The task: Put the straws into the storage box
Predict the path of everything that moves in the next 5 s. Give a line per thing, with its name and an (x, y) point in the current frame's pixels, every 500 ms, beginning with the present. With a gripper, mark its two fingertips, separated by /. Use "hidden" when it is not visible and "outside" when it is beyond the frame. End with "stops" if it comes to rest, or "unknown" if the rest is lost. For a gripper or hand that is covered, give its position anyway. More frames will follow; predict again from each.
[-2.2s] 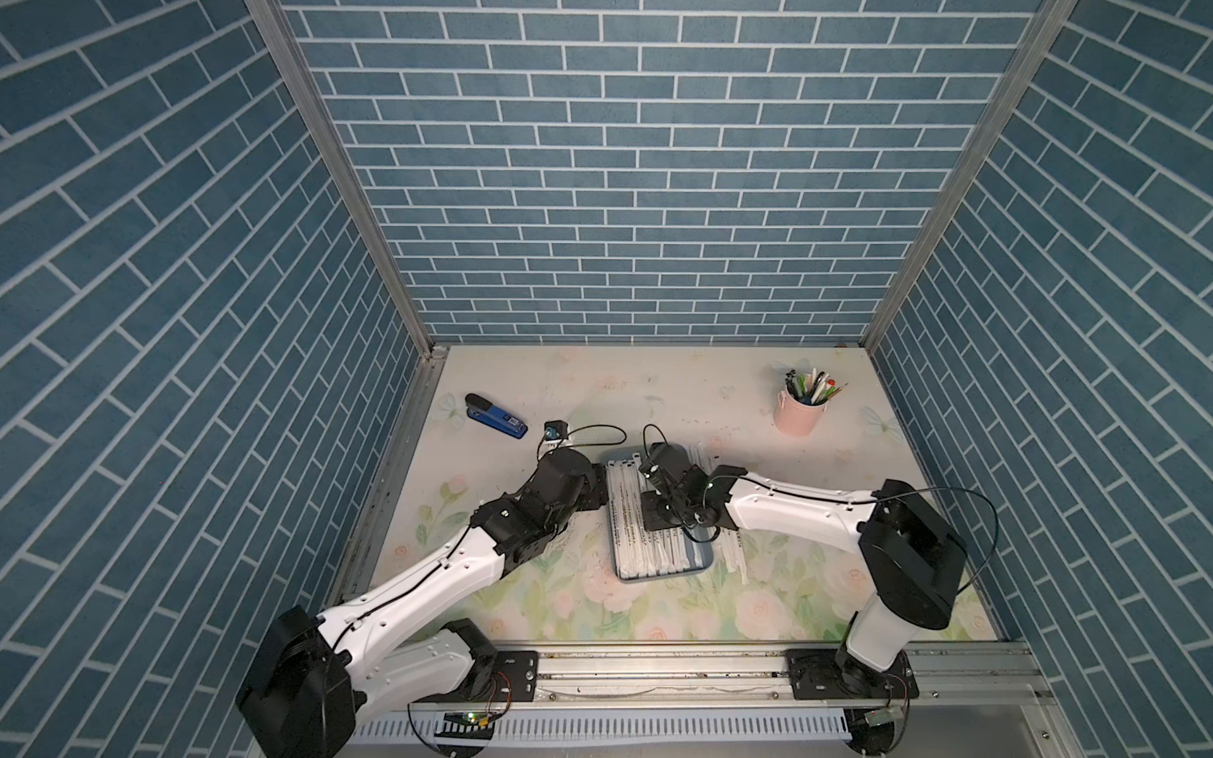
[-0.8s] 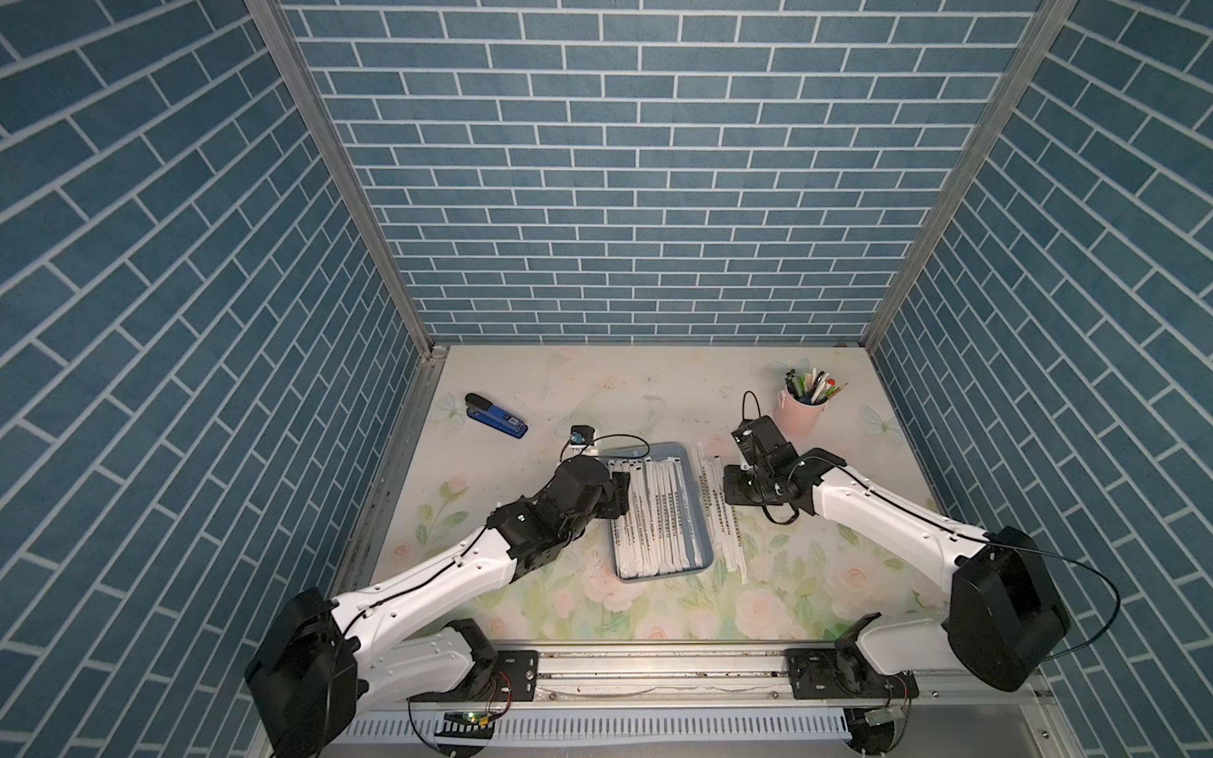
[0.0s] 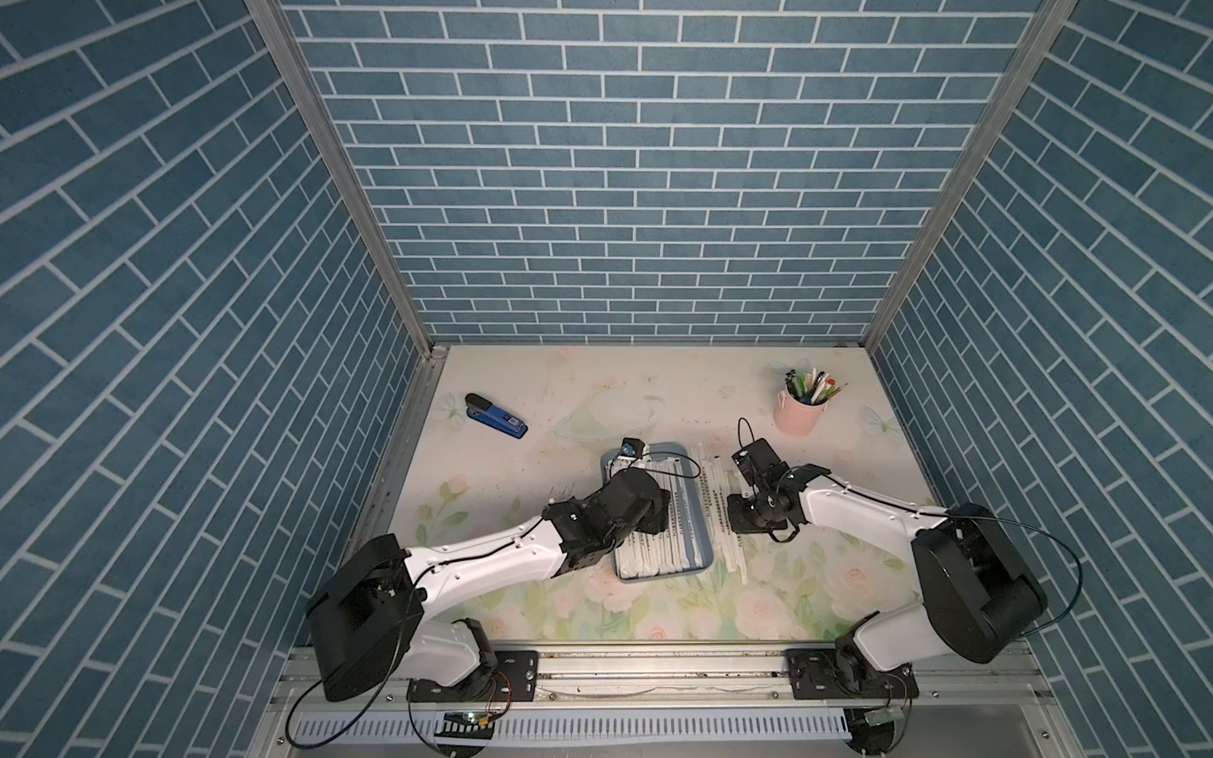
white wrapped straw: (732, 521) (737, 523) (742, 523) (713, 511) (675, 496) (661, 512) stops
robot's left gripper: (636, 490)/(670, 495) (636, 489)/(669, 495) (633, 488)/(666, 493) (631, 486)/(665, 492) (606, 471)/(640, 472) (590, 478)/(625, 478) (590, 478)/(624, 478) (593, 479)/(628, 480) (646, 493)/(680, 499) (659, 499)/(693, 507) (669, 511)/(699, 519)
robot's right gripper: (733, 522)/(741, 522) (739, 525)/(740, 525) (743, 524)/(744, 524) (737, 504)/(738, 504) (671, 491)/(672, 491) (658, 515)/(659, 515) (652, 511)/(660, 510) (710, 487)/(717, 487) (730, 517)/(739, 517) stops

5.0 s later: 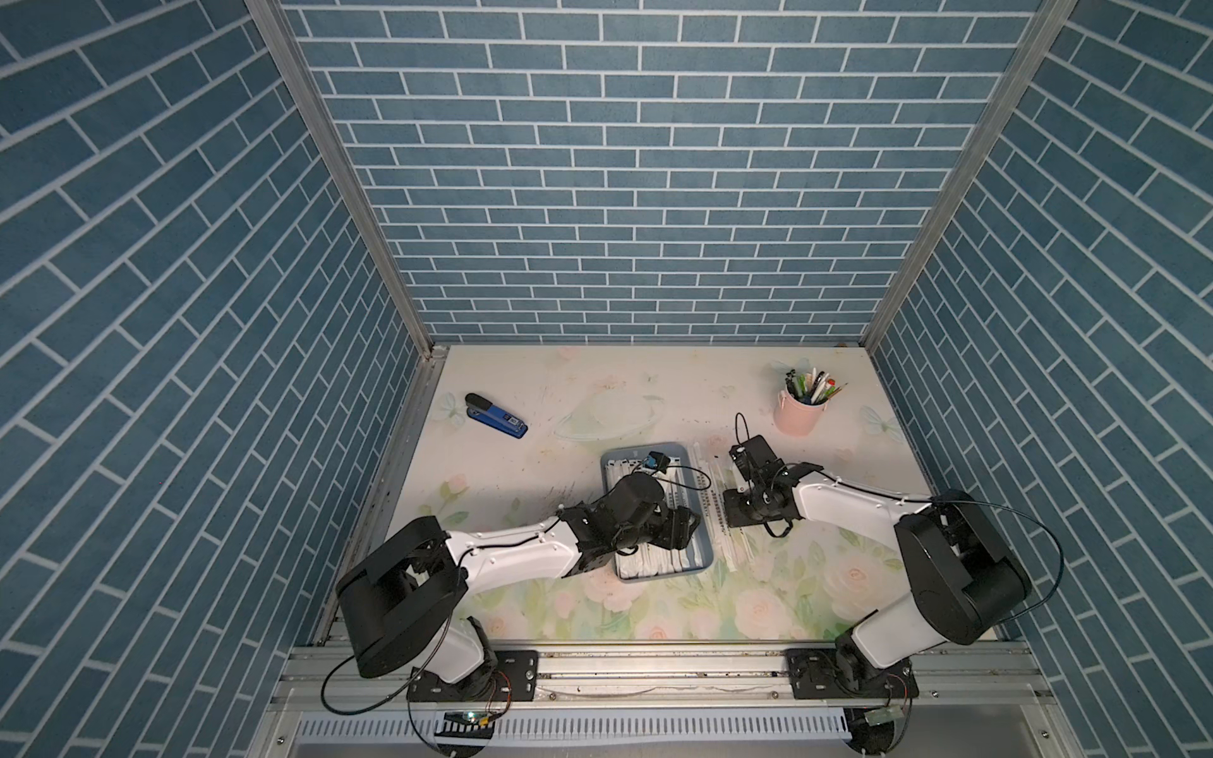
white wrapped straw: (732, 506) (724, 489) (671, 500) (666, 511) stops
white wrapped straw: (722, 510) (722, 510) (722, 510) (722, 510) (722, 510) (722, 510) (722, 510) (724, 509) (730, 509) (735, 508) (700, 497)
robot's left gripper: (669, 511)/(699, 519) (630, 475)/(661, 478) (569, 490)/(602, 484) (567, 494)/(600, 488) (567, 494)/(600, 489) (587, 485)/(620, 482) (594, 486)/(627, 484) (621, 493)/(654, 495) (620, 491)/(654, 493) (619, 489)/(653, 491) (603, 485)/(638, 485)
robot's right gripper: (734, 513)/(735, 513) (724, 493)/(725, 493) (672, 503)/(672, 503) (665, 516)/(668, 516) (663, 513)/(673, 513) (717, 487)/(719, 487) (710, 502)/(714, 502) (723, 513)/(730, 513) (729, 512)/(731, 512) (737, 510)/(738, 510) (713, 492)/(713, 492)

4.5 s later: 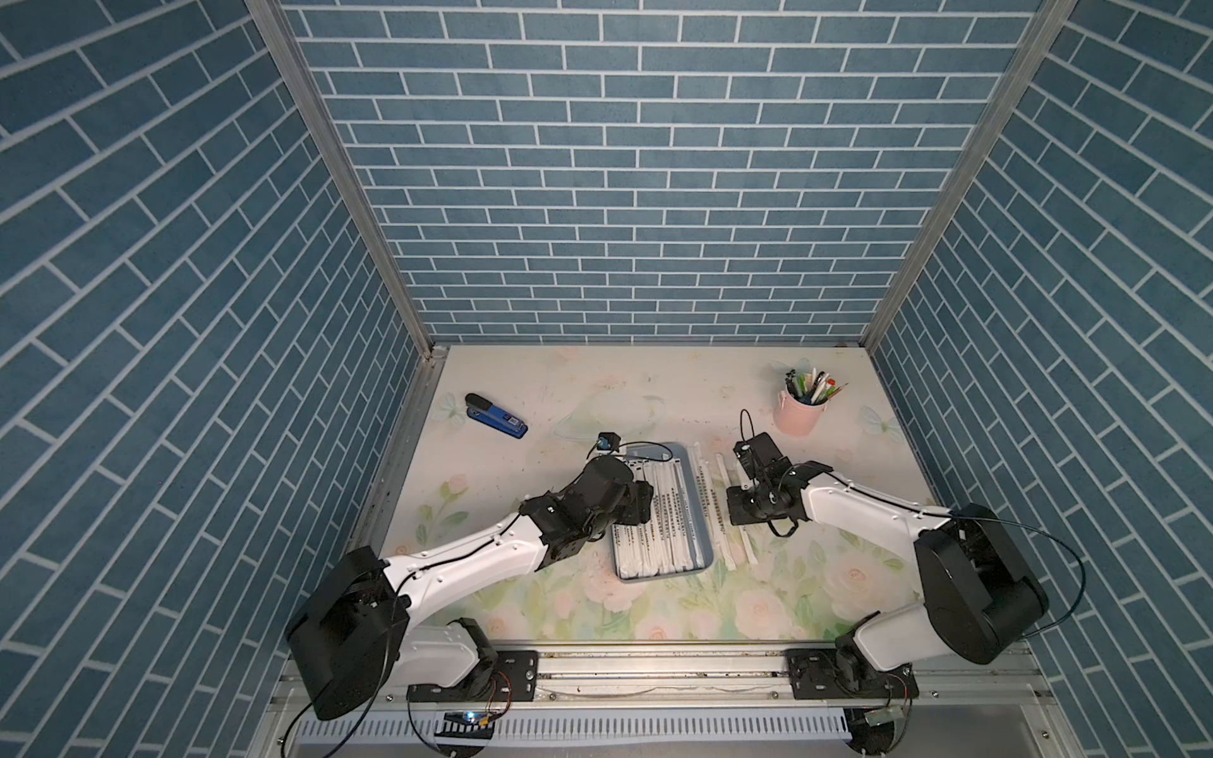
white wrapped straw: (735, 508) (700, 497) (685, 496) (683, 502) (681, 507) stops
white wrapped straw: (718, 514) (718, 514) (718, 514) (718, 514) (718, 514) (718, 514) (718, 514) (719, 513) (724, 509) (699, 507) (675, 507)
robot's left gripper: (619, 489)/(653, 491) (603, 485)/(638, 485) (592, 483)/(626, 481) (590, 488)/(624, 486) (591, 487)/(625, 485) (590, 487)/(624, 486) (611, 499)/(645, 502) (632, 501)/(665, 506) (632, 500)/(665, 505) (612, 484)/(647, 485) (596, 490)/(631, 490)
robot's right gripper: (737, 510)/(738, 510) (713, 492)/(713, 492) (684, 501)/(685, 501) (685, 510)/(685, 510) (680, 509)/(691, 509) (692, 488)/(696, 488) (716, 505)/(725, 505) (717, 511)/(720, 511) (726, 505)/(727, 505) (700, 482)/(701, 482) (686, 497)/(687, 497)

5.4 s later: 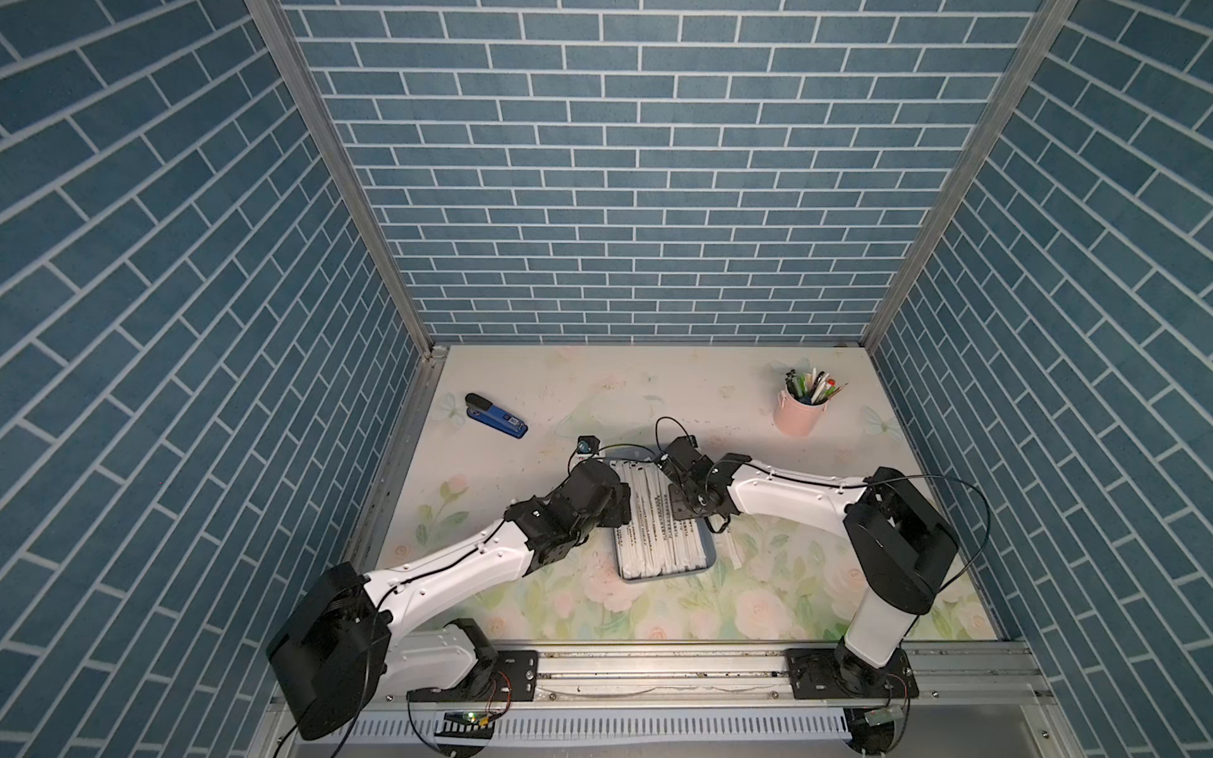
white wrapped straw: (718, 510) (718, 510) (718, 510) (718, 510) (720, 512) (730, 508) (695, 490) (669, 506) stops
robot's left gripper: (595, 491)/(629, 492) (595, 491)/(630, 491) (599, 481)/(634, 482) (649, 497)/(683, 502) (675, 509)/(707, 518) (667, 508)/(699, 518) (574, 467)/(609, 464) (571, 490)/(604, 485) (575, 488)/(609, 483) (606, 483)/(640, 485) (642, 503)/(674, 507)
robot's right gripper: (688, 502)/(690, 502) (685, 501)/(695, 499) (715, 479)/(722, 479) (722, 506)/(732, 505) (720, 509)/(726, 508) (729, 504)/(731, 503) (684, 480)/(685, 480) (668, 498)/(669, 498) (665, 507)/(673, 507) (685, 485)/(687, 485) (706, 490)/(715, 489)

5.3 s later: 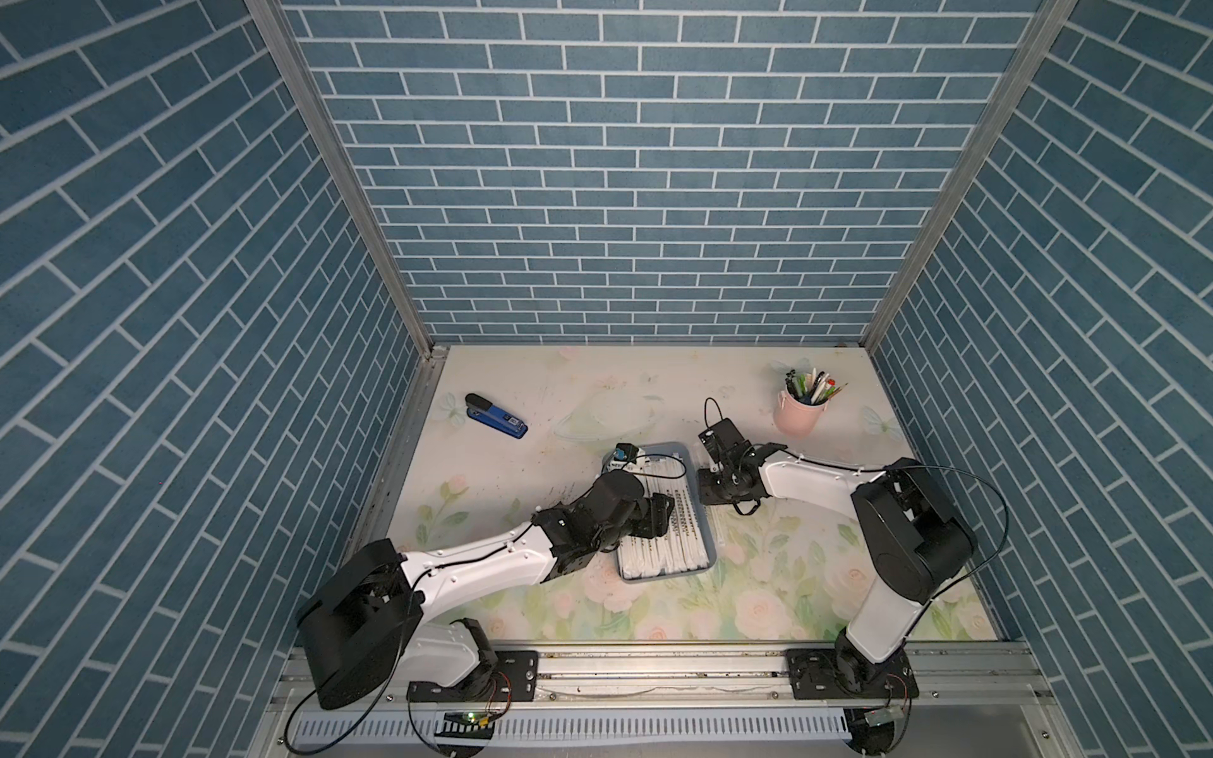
white wrapped straw: (713, 496) (720, 493) (676, 490) (669, 501) stops
robot's left gripper: (641, 499)/(674, 503) (633, 494)/(665, 497) (604, 478)/(637, 476) stops
robot's right gripper: (703, 493)/(712, 493) (718, 491)/(719, 491) (676, 476)/(677, 476) (678, 504)/(679, 504) (671, 505)/(680, 505) (670, 491)/(676, 490) (663, 502)/(676, 501) (666, 507)/(671, 506) (667, 511)/(676, 510) (672, 502)/(683, 500) (658, 488)/(669, 486)

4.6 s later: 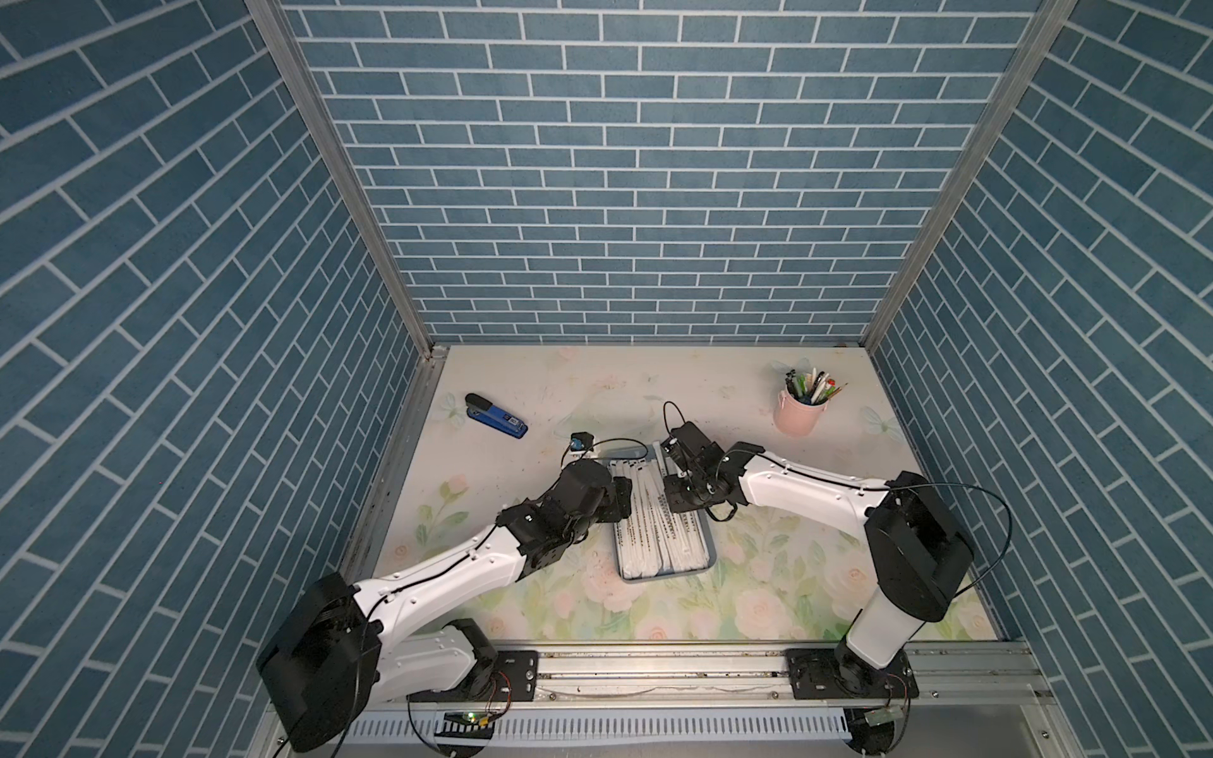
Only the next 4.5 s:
robot's left gripper: (597, 485)/(631, 483) (599, 483)/(632, 482) (598, 482)/(632, 481) (598, 482)/(631, 481) (596, 482)/(630, 481) (604, 477)/(637, 477) (603, 478)/(637, 477) (593, 472)/(626, 470) (557, 461)/(591, 455) (551, 475)/(584, 467)
robot's right gripper: (671, 499)/(681, 497) (660, 489)/(669, 487) (675, 506)/(683, 504) (673, 490)/(681, 489) (713, 495)/(719, 495) (694, 499)/(705, 497) (690, 502)/(704, 500) (705, 500)/(705, 500) (700, 485)/(700, 485) (667, 507)/(668, 507)

